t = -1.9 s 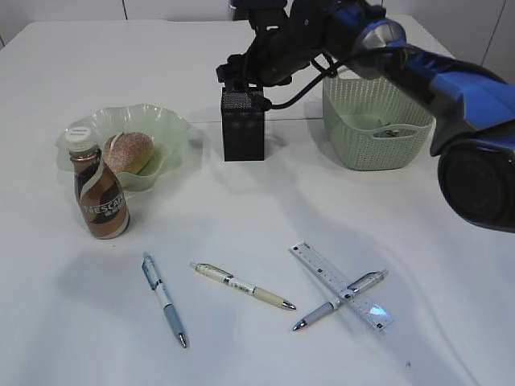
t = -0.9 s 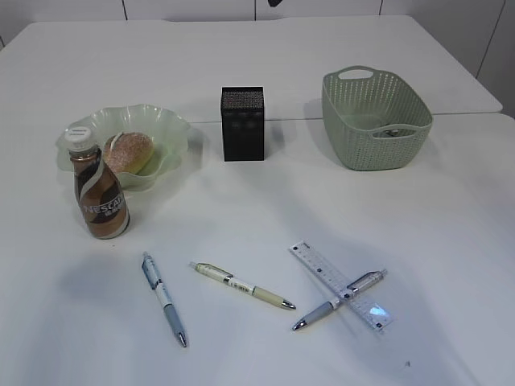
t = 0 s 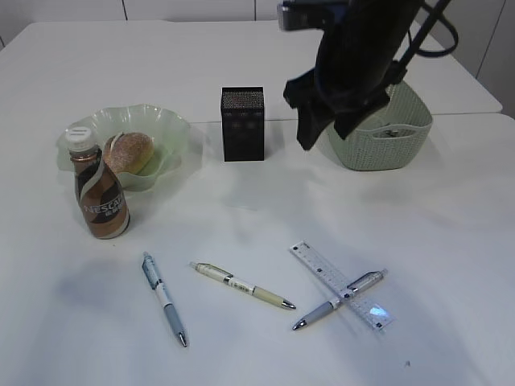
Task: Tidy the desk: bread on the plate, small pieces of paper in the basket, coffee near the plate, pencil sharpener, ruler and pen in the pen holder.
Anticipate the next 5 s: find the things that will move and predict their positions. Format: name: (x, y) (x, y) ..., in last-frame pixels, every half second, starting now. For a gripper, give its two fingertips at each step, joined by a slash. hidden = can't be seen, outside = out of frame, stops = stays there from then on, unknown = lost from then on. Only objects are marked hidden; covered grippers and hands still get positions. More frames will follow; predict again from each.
clear plastic ruler: (341, 286) (341, 286) (341, 286) (341, 286) (341, 286) (341, 286) (341, 286) (341, 286) (342, 286) (344, 286) (332, 262)
robot's right gripper: (302, 129)/(334, 120) (323, 235)/(354, 222) (321, 237)/(353, 224) (322, 244)/(354, 230) (317, 281)/(347, 267) (315, 275)/(344, 260) (315, 283)/(345, 268) (317, 290)/(346, 275) (317, 290)/(345, 275) (324, 285)/(341, 276) (314, 264)/(331, 255)

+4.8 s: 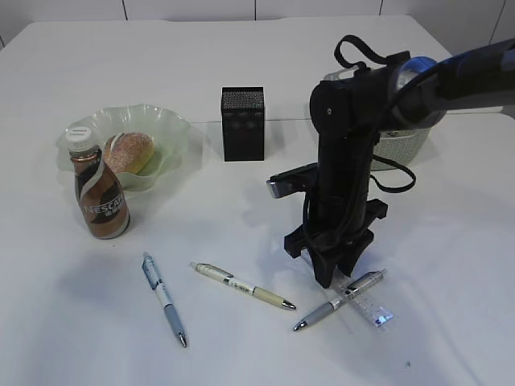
clear plastic ruler: (344, 285) (313, 226) (282, 168) (252, 111) (238, 76) (236, 58) (233, 40) (237, 48) (238, 69) (239, 77) (239, 88)
robot's right gripper: (326, 287)/(343, 278) (301, 236)/(319, 228) (262, 157)/(280, 152) (239, 114)/(258, 111) (229, 61)/(247, 57) (222, 37)/(240, 33) (226, 33)/(244, 29) (228, 45)/(245, 41) (229, 62)/(245, 58) (229, 73)/(245, 68) (228, 81)/(249, 75)

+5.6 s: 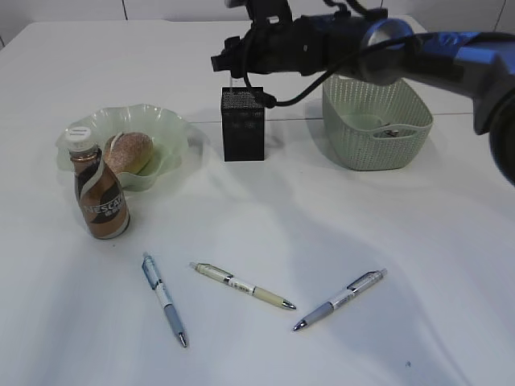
robot's right gripper: (227, 58)/(252, 52) (233, 23)/(262, 17) (234, 96)/(260, 85) (199, 154)/(222, 136) (246, 250)/(263, 232) (220, 288)/(238, 265) (219, 273)/(232, 246) (226, 296)/(238, 269) (224, 293)/(236, 267) (230, 288)/(235, 278) (231, 287)/(235, 280)

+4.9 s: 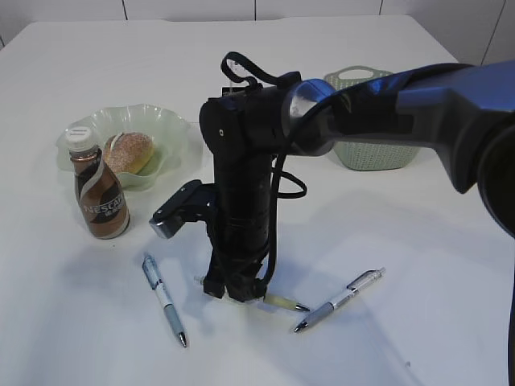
pale yellow pen: (252, 294) (217, 242) (202, 157) (199, 89) (215, 46) (240, 16) (241, 26) (248, 37) (249, 65) (247, 80) (244, 93)
robot's right gripper: (238, 299)/(242, 291) (202, 239)/(210, 234) (178, 139)/(186, 134) (182, 72)/(190, 68) (196, 26)/(204, 22) outside (232, 9)/(240, 7) (244, 20)/(252, 19) (244, 51)/(251, 50) (243, 66)/(250, 64) (238, 67)/(255, 63)

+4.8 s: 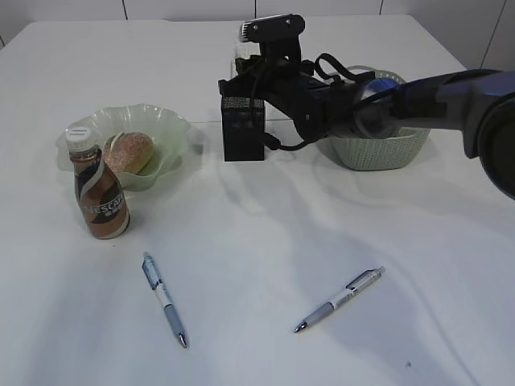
pale yellow pen: (246, 87) (243, 101) (240, 111) stops
robot's right gripper: (240, 67)/(253, 64) (236, 71)/(258, 66) (239, 29)/(264, 26) outside (298, 73)/(329, 70) (333, 58)/(369, 57) (406, 175)/(448, 176) (386, 196)/(426, 206) (357, 241)/(393, 257) (350, 269)/(383, 288) (331, 272)/(360, 292)

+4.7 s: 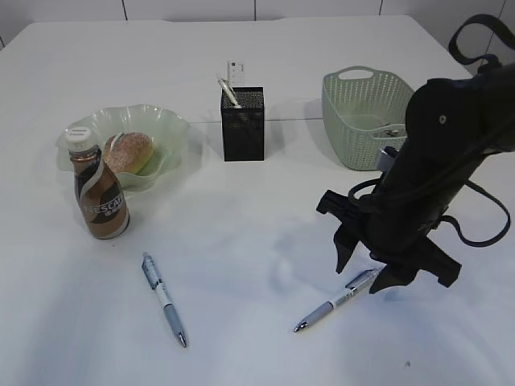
robot's right gripper: (342, 271)/(374, 290) (329, 273)/(358, 293) (326, 284)/(354, 305) (326, 287)/(354, 308) (326, 286)/(353, 307) (326, 284)/(353, 305) (329, 283)/(356, 304) (337, 291)/(365, 312) stops

